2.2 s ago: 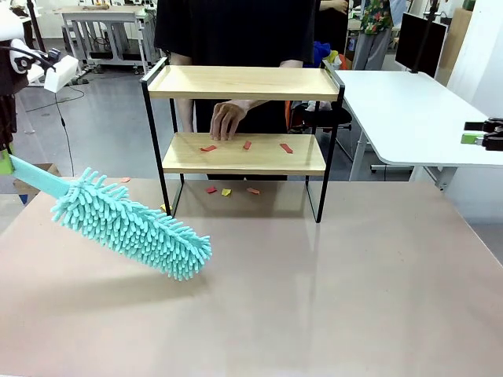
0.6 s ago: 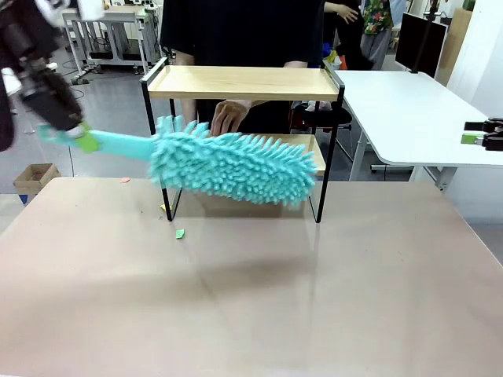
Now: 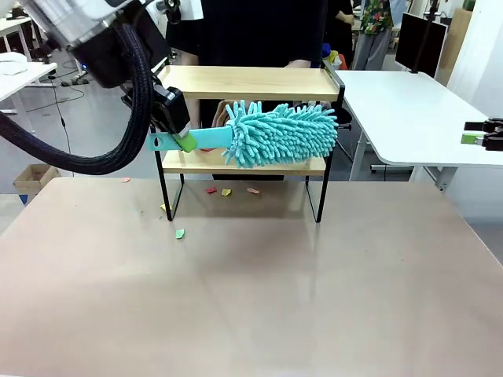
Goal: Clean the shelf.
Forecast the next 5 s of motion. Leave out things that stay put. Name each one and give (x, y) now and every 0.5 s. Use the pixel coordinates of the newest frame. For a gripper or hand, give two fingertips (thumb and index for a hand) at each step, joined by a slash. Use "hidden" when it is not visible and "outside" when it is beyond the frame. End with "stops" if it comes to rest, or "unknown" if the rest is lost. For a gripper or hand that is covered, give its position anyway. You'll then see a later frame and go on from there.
turquoise microfiber duster: (261, 136) (264, 136) (277, 132) (288, 128) (289, 130) (297, 134) (303, 140) (303, 147) (295, 149) (269, 145) (218, 139)
person's hand: (217, 126)/(213, 134) (222, 107)/(219, 115) outside outside outside outside outside outside outside outside outside
robot's left gripper: (191, 147)/(186, 145) (196, 148)/(192, 146) (221, 148)/(215, 147) (270, 147)/(263, 147) (286, 142)/(279, 143) (305, 148)/(299, 150) (313, 160)/(307, 161) (315, 177)/(309, 178) (311, 178)/(305, 179) (271, 174)/(265, 175) (222, 172)/(216, 173)

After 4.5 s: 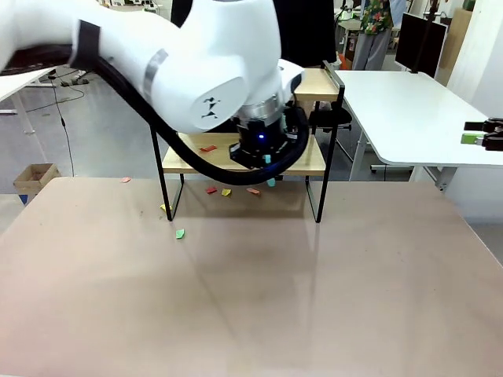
turquoise microfiber duster: (269, 145) (218, 139) (180, 134) (172, 132) (179, 132) (193, 134) (203, 147) (181, 168) (136, 202) (91, 240) (85, 252)
red paper scrap: (208, 148) hidden (150, 192) (151, 193) (151, 193) (151, 193) (151, 193) hidden hidden (151, 193) (151, 193)
robot's left gripper: (271, 174)/(265, 175) (222, 172)/(216, 173) (163, 168)/(156, 168) (161, 163)/(154, 162) (166, 159)/(160, 159) (180, 151)/(174, 150) (152, 161)/(148, 159) (92, 177)/(89, 175) (5, 206)/(4, 203) outside outside

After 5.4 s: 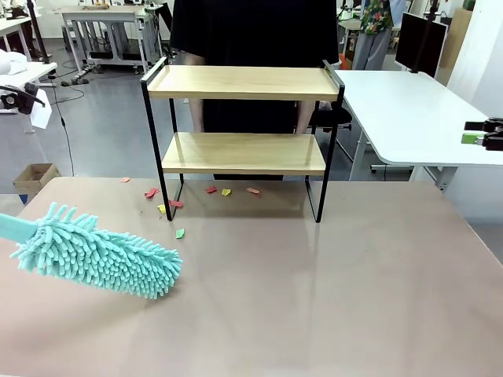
turquoise microfiber duster: (86, 253) (86, 253) (86, 253) (86, 253) (86, 253) (86, 253) (122, 234) (211, 219) (236, 225) (253, 221) (286, 218)
robot's left gripper: outside outside outside outside outside outside outside (131, 227)/(126, 227) (171, 239)/(164, 239) (215, 242)/(207, 242) (274, 251)/(266, 252)

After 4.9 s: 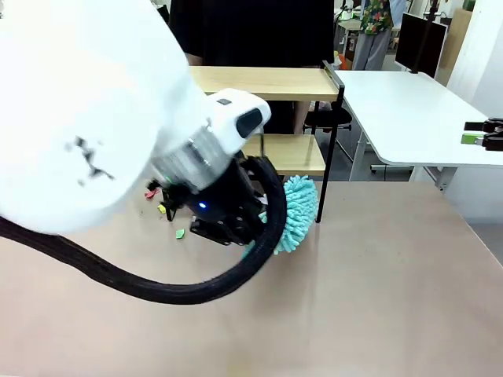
turquoise microfiber duster: (286, 218) (288, 216) (290, 214) (291, 211) (292, 207) (292, 203) (289, 204) (281, 213) (277, 212) (270, 210) (248, 209)
robot's left gripper: (266, 249)/(258, 250) (292, 259)/(285, 260) (294, 257)/(287, 258) (292, 234)/(286, 236) (302, 237)/(295, 239) (302, 233)/(296, 235) (298, 241)/(293, 243) (291, 252)/(286, 253) (291, 253)/(286, 254) (278, 249)/(273, 251) (256, 249)/(251, 250)

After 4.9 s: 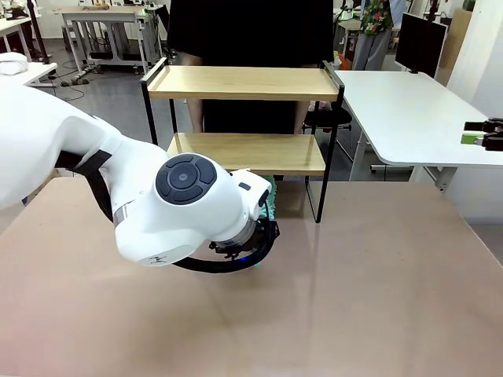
turquoise microfiber duster: (255, 210) (222, 207) (195, 203) (185, 198) (185, 197) (189, 195) (194, 192) (196, 189) (199, 192) (193, 204) (188, 215)
robot's left gripper: (261, 249)/(256, 251) (226, 246)/(221, 247) (192, 240)/(187, 241) (180, 228)/(175, 229) (181, 231)/(176, 232) (181, 225)/(176, 226) (188, 217)/(182, 217) (182, 208)/(177, 207) (145, 198)/(141, 197) (118, 215)/(116, 213) (106, 221)/(104, 219)

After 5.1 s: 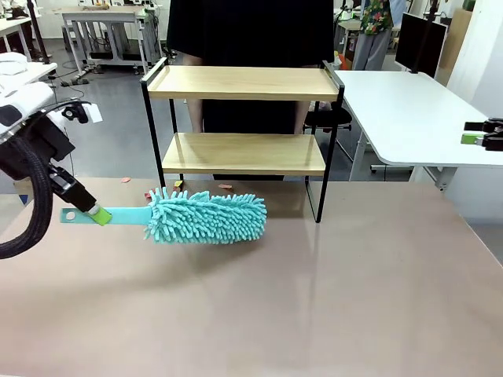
turquoise microfiber duster: (187, 218) (126, 238) (90, 254) (90, 257) (111, 247) (147, 229) (188, 221) (225, 212) (247, 205) (263, 201) (275, 198)
robot's left gripper: (105, 221)/(103, 220) (10, 221)/(11, 218) outside outside outside (14, 211)/(17, 208) (86, 209)/(88, 205) (99, 210)/(101, 207) (153, 203)/(154, 199) (166, 203)/(167, 198) (164, 204)/(165, 199)
robot's right gripper: (464, 128)/(462, 138) (464, 128)/(462, 138) (464, 128)/(462, 138) (464, 128)/(462, 138) (464, 128)/(462, 138) (434, 125)/(444, 137) (393, 145)/(410, 156) (392, 147)/(409, 157) (378, 158)/(392, 168) (367, 165)/(381, 178) (358, 178)/(373, 192)

